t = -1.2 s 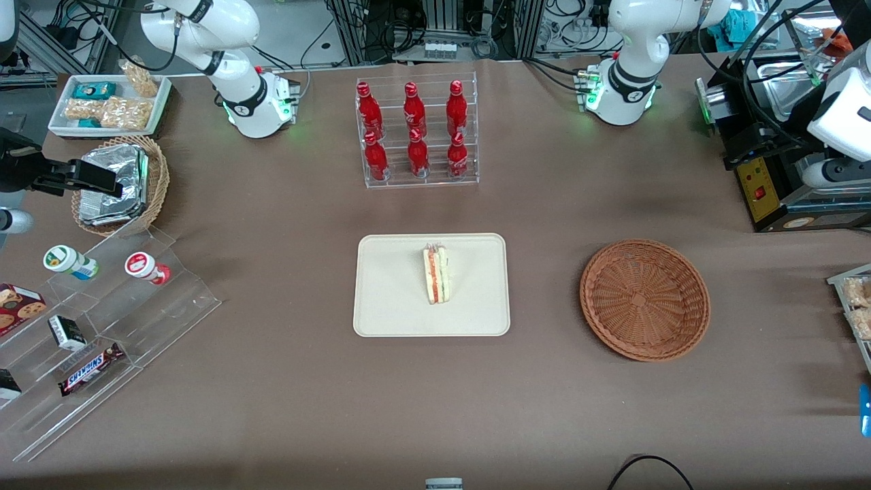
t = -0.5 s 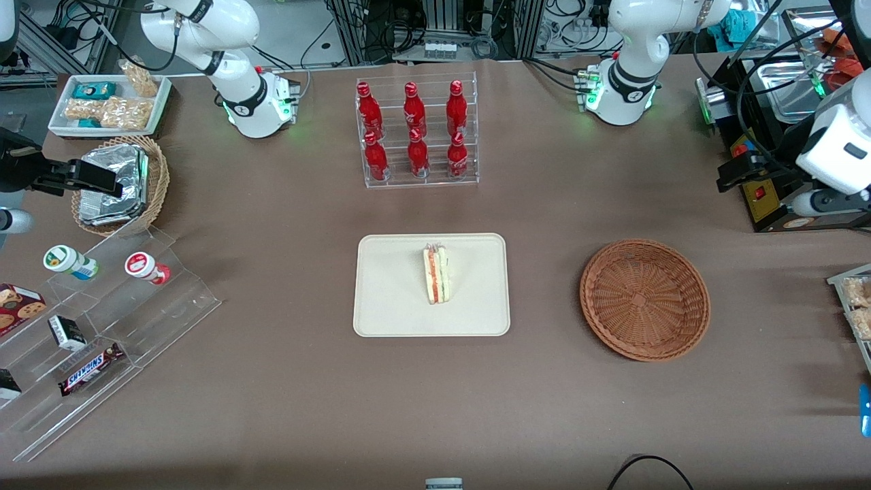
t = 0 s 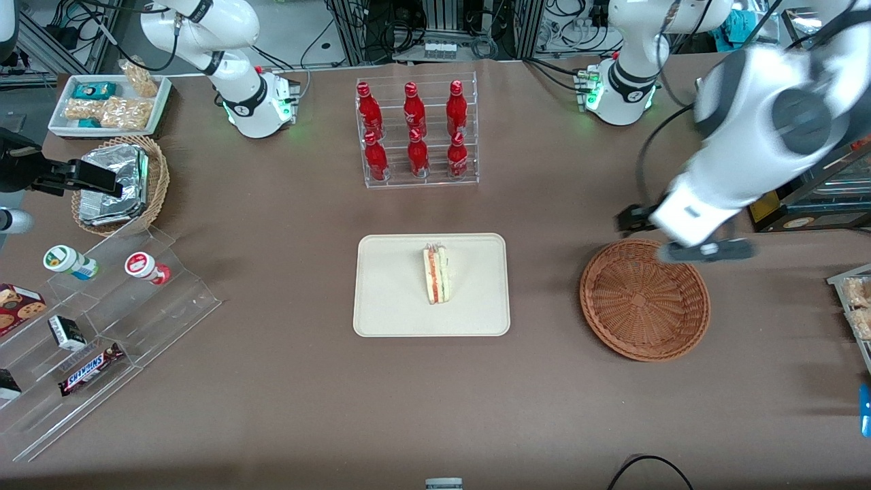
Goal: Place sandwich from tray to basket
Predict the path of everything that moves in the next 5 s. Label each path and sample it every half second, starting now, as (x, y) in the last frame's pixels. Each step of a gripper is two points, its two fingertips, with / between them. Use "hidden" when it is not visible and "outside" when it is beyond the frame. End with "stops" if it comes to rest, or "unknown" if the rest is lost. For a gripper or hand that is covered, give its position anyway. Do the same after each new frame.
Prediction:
wrapped triangular sandwich: (437, 274) (437, 274) (437, 274) (437, 274) (437, 274) (439, 276) (483, 305) (562, 310) (634, 308) stops
gripper: (626, 234)/(675, 232) (515, 249)/(557, 250) (457, 269)/(497, 265) (415, 265)/(452, 262) (420, 267)/(455, 261) (434, 268)/(446, 263) (476, 293)/(481, 290) (608, 298)/(614, 293) (643, 301)/(648, 297) (633, 301)/(647, 291) (659, 284)/(697, 264)

